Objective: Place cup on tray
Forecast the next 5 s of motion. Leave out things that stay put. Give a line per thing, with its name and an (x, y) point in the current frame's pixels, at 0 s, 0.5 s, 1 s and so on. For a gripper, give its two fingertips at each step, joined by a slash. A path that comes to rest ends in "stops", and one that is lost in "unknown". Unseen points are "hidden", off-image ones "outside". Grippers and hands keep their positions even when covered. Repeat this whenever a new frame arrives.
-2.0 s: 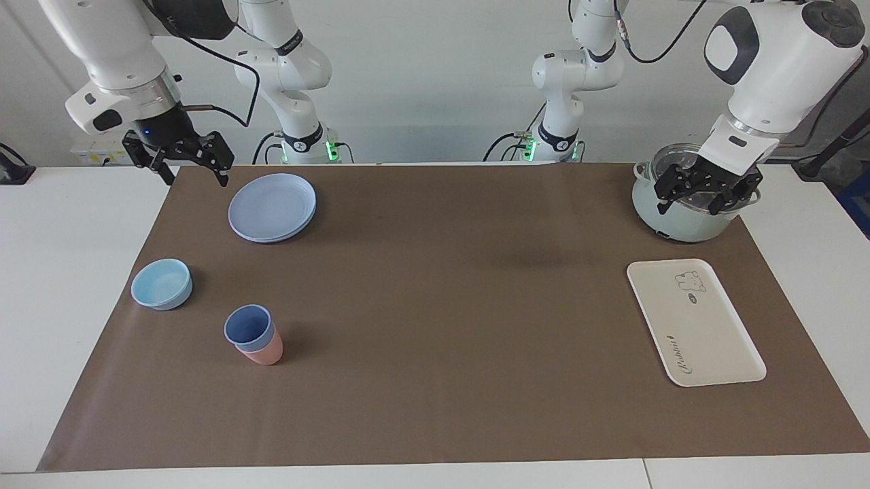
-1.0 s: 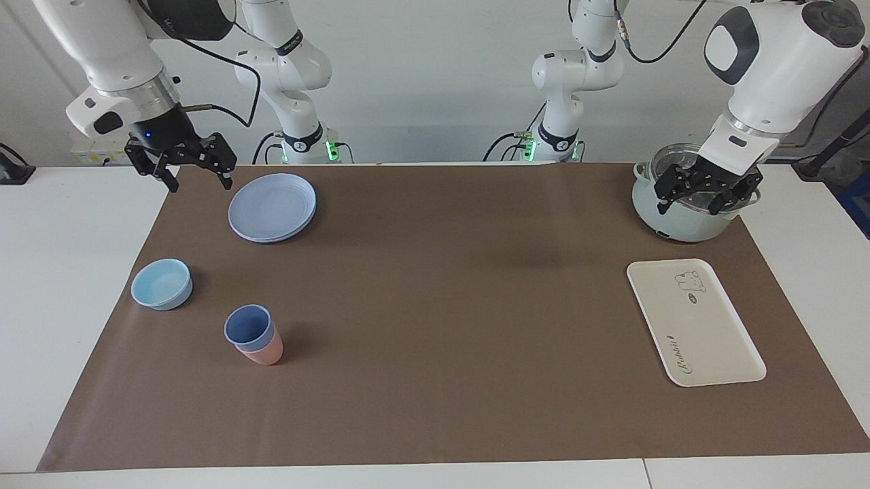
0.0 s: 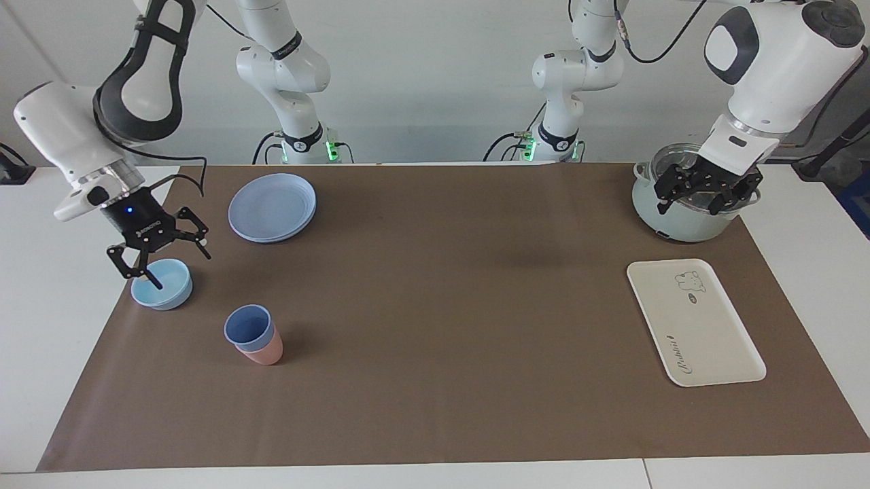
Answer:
blue cup: (253, 333) (253, 333) (253, 333) (253, 333) (253, 333) (251, 337) (256, 334) (259, 333) (249, 327) (263, 286) (296, 244)
pink cup: (258, 341) (258, 341) (258, 341) (258, 341) (258, 341) (257, 342) (262, 342) (263, 342) (251, 336) (261, 291) (288, 245)
robot's right gripper: (164, 294)/(208, 266) (187, 326)/(225, 296) (213, 342)/(247, 311) (231, 348)/(264, 316) (236, 350)/(270, 318) (235, 357)/(270, 325) (246, 359)/(281, 328) (257, 360)/(288, 333) (243, 357)/(277, 330) (236, 310)/(272, 283) (272, 258)/(306, 231)

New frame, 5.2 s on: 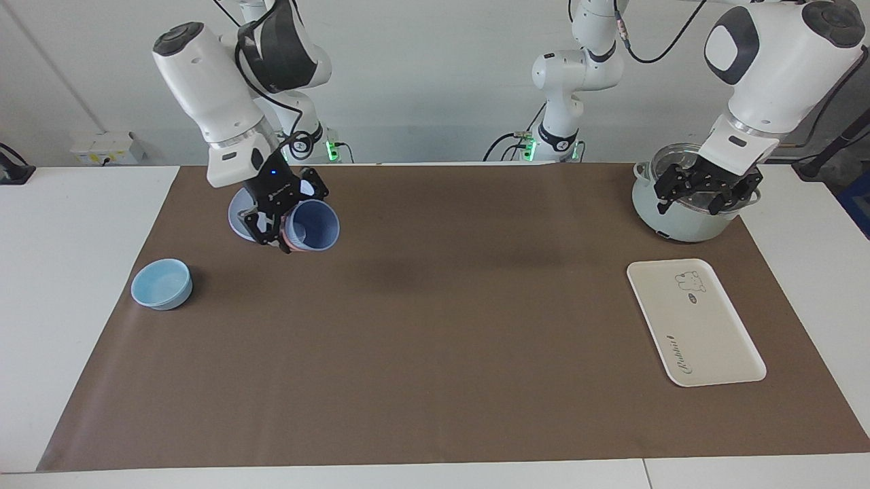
blue cup: (310, 225) (337, 219) (380, 220) (388, 225) (394, 228) (394, 228) (439, 249) (543, 290) (663, 295) (727, 301) (733, 314)
pink cup: (300, 225) (323, 221) (361, 221) (368, 224) (372, 227) (372, 227) (376, 228) (365, 242) (302, 273) (263, 294) (253, 303)
robot's left gripper: (664, 209)/(712, 210) (636, 207)/(682, 210) (538, 205)/(565, 211) (449, 238)/(469, 238) (410, 232)/(424, 233) (412, 231)/(414, 232) (454, 243)/(456, 243) (560, 290)/(562, 289) (697, 302)/(700, 302) (761, 292)/(764, 291) (752, 313)/(755, 312)
robot's right gripper: (290, 251)/(323, 225) (319, 241)/(351, 217) (360, 244)/(390, 221) (373, 248)/(402, 226) (371, 248)/(401, 226) (371, 248)/(400, 226) (370, 250)/(399, 228) (352, 263)/(385, 241) (293, 298)/(331, 271) (245, 324)/(284, 295) (245, 324)/(284, 295)

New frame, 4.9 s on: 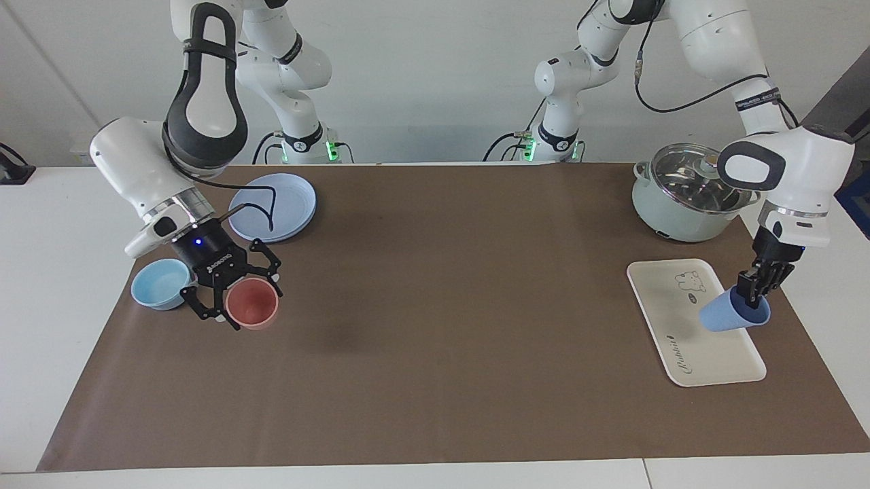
blue cup: (734, 310) (730, 327) stops
pink cup: (253, 303) (253, 303) (249, 306) (251, 306) (249, 322) (254, 327) (260, 329) stops
robot's left gripper: (753, 307)/(755, 306) (748, 324)/(750, 323) (742, 326)/(762, 318) (748, 278)/(785, 274) (697, 231)/(744, 227) (664, 193)/(711, 189) (654, 183)/(699, 180) stops
robot's right gripper: (245, 324)/(284, 295) (243, 327)/(282, 298) (236, 329)/(275, 301) (241, 328)/(279, 301) (237, 341)/(273, 317) (247, 346)/(281, 322) (250, 347)/(283, 324) (238, 346)/(278, 320) (240, 322)/(286, 303) (235, 321)/(281, 300) (213, 316)/(256, 288)

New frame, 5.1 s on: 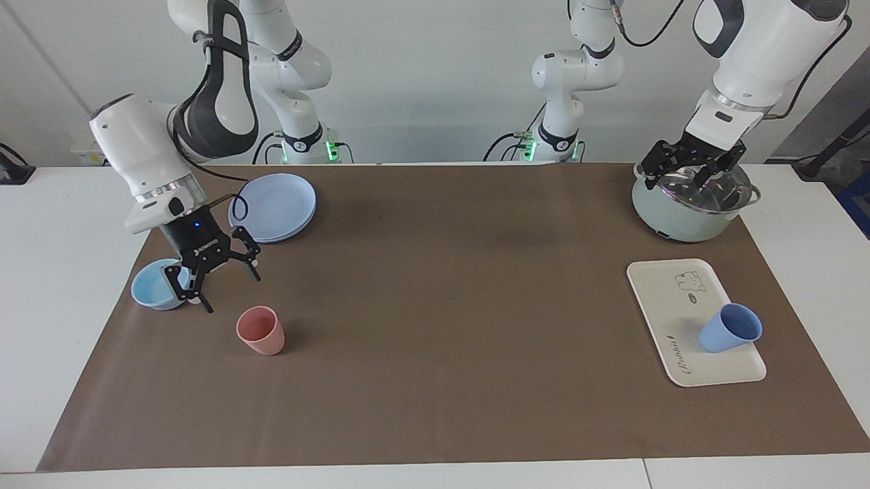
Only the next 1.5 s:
robot's right gripper: (212, 311)/(255, 282) (196, 251)/(245, 236) (187, 196)/(236, 195) (178, 177)/(228, 177)

